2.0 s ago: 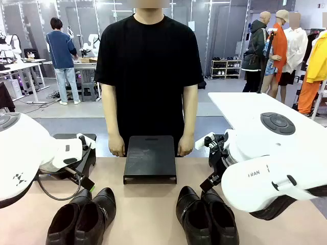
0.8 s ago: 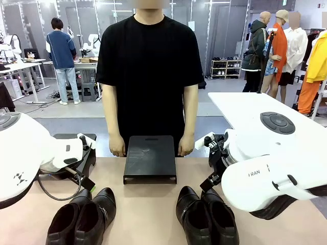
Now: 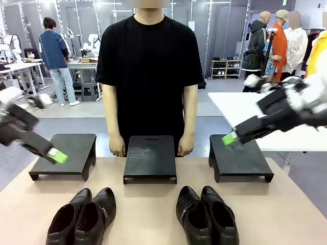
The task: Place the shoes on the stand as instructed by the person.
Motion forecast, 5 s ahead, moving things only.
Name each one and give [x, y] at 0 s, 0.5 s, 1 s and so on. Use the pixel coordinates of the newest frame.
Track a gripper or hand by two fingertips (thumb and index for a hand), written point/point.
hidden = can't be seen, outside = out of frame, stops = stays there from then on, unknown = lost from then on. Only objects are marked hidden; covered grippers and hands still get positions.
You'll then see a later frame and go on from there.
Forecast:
hand on the left: [125, 154]/[122, 156] [125, 154]/[122, 156] [125, 154]/[122, 156] [126, 153]/[123, 156] [129, 152]/[127, 155] [131, 152]/[128, 155] [125, 155]/[122, 159] [118, 157]/[115, 160] [123, 156]/[119, 160] [130, 153]/[127, 157] [137, 150]/[134, 154]
hand on the right: [178, 154]/[181, 156] [179, 154]/[181, 156] [179, 154]/[182, 156] [179, 153]/[182, 155] [185, 130]/[188, 134] [232, 51]/[240, 50] [206, 108]/[219, 112] [197, 114]/[213, 122] [196, 113]/[212, 122] [200, 113]/[215, 122] [205, 112]/[219, 121]
robot's left gripper: [65, 161]/[59, 161] outside outside outside stops
robot's right gripper: [239, 143]/[224, 142] [319, 146]/[314, 130] outside outside outside outside outside outside outside [309, 146]/[289, 128] [250, 168]/[225, 158]

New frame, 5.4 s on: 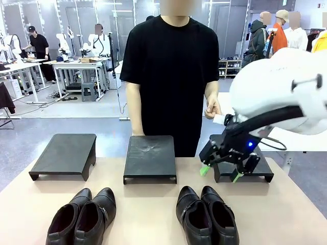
pair of black leather shoes: [208, 218] [208, 218] [208, 218] [208, 218] [208, 218] [208, 212] [237, 177] [261, 161] [261, 165] [261, 160] [254, 154]
hand on the left: [143, 147]/[140, 151] [132, 150]/[129, 154] [128, 153]/[125, 156] stops
hand on the right: [208, 112]/[221, 120] [205, 112]/[219, 121] [202, 112]/[216, 122] [200, 112]/[214, 122] [200, 112]/[214, 121] [201, 112]/[214, 121] [201, 111]/[216, 123] [200, 111]/[216, 122] [199, 110]/[215, 122] stops
robot's right gripper: [230, 181]/[203, 174] [226, 202]/[197, 198] [223, 219]/[194, 217] [214, 227]/[205, 227] [211, 228]/[206, 228] [211, 219]/[208, 219] [241, 181]/[239, 181] [265, 166]/[263, 166] [266, 170]/[263, 170] [265, 166]/[263, 166] [260, 150]/[258, 150]

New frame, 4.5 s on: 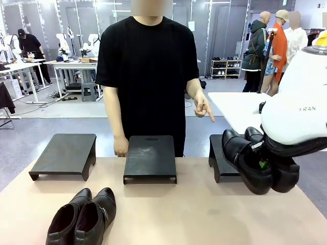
pair of black leather shoes: [261, 160] [254, 154] [248, 148] [242, 142] [240, 145] [239, 148] stops
hand on the right: [198, 110]/[214, 122] [198, 110]/[213, 122] [197, 110]/[213, 121] [197, 110]/[212, 121] [198, 109]/[214, 120] [199, 108]/[215, 120] [199, 108]/[215, 120] [199, 108]/[216, 120] [200, 108]/[216, 119] [201, 108]/[217, 120] [196, 119]/[202, 126]
robot's right gripper: [265, 166]/[263, 166] [260, 150]/[258, 150] [252, 146]/[250, 146] [246, 148]/[244, 148] [244, 150]/[242, 150] [245, 151]/[239, 151] [251, 147]/[234, 147] [254, 146]/[233, 145] [254, 146]/[233, 145] [254, 146]/[233, 145] [254, 145]/[232, 143]

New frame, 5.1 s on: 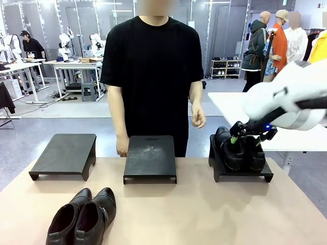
hand on the left: [129, 154]/[126, 157] [130, 152]/[127, 155] [140, 147]/[136, 151] [138, 142]/[133, 147] [121, 134]/[114, 140] [105, 125]/[95, 133] [95, 120]/[83, 128] [94, 119]/[81, 127] [95, 116]/[81, 124] [96, 114]/[82, 121] [95, 113]/[81, 121]
hand on the right: [194, 122]/[199, 128] [200, 145]/[204, 147] [201, 150]/[205, 152] [196, 150]/[200, 152] [188, 151]/[191, 153] [180, 152]/[183, 154] [175, 152]/[179, 155] [176, 152]/[180, 156] [185, 152]/[190, 156] [191, 153]/[196, 157] [186, 155]/[191, 157]
robot's left gripper: outside outside outside outside outside outside outside outside outside outside [53, 192]/[33, 199]
robot's right gripper: [255, 144]/[233, 141] [283, 163]/[266, 150] outside outside stops

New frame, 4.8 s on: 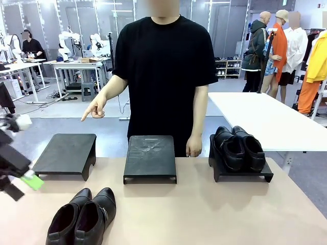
pair of black leather shoes: [81, 220] [81, 220] [81, 220] [81, 220] [81, 220] [81, 220] [80, 220] [65, 201] [43, 188] [30, 182] [32, 174]
robot's left gripper: [35, 187]/[19, 196] [72, 192]/[48, 199] [85, 202]/[59, 207] [92, 208]/[66, 213] [89, 223]/[74, 224] [85, 226]/[77, 226] [81, 227]/[78, 227] [68, 203]/[65, 203] [27, 181]/[25, 181] [25, 183]/[22, 183] [26, 176]/[24, 176]

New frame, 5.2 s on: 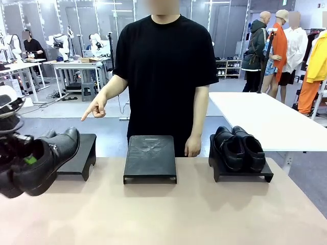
pair of black leather shoes: [35, 163] [54, 146] [56, 141] [60, 140] [64, 144] stops
hand on the left: [97, 113]/[82, 120] [99, 111]/[84, 119] [101, 108]/[85, 118] [102, 103]/[87, 111] [103, 104]/[87, 113] [103, 105]/[88, 113] [107, 105]/[96, 114] [140, 135]/[137, 138] [141, 143]/[137, 147] [135, 144]/[131, 148] [119, 147]/[115, 148]
hand on the right: [185, 155]/[190, 158] [185, 155]/[190, 158] [186, 154]/[191, 157] [187, 154]/[191, 157] [188, 154]/[192, 157] [187, 155]/[192, 158] [189, 156]/[193, 159] [195, 155]/[199, 158] [200, 151]/[203, 157] [186, 152]/[188, 156] [175, 153]/[177, 156]
robot's left gripper: [31, 165]/[29, 165] [53, 148]/[51, 148] [55, 142]/[53, 142] [59, 141]/[57, 141] [63, 146]/[61, 146] [66, 146]/[60, 146] [69, 142]/[56, 143] [72, 140]/[53, 141] stops

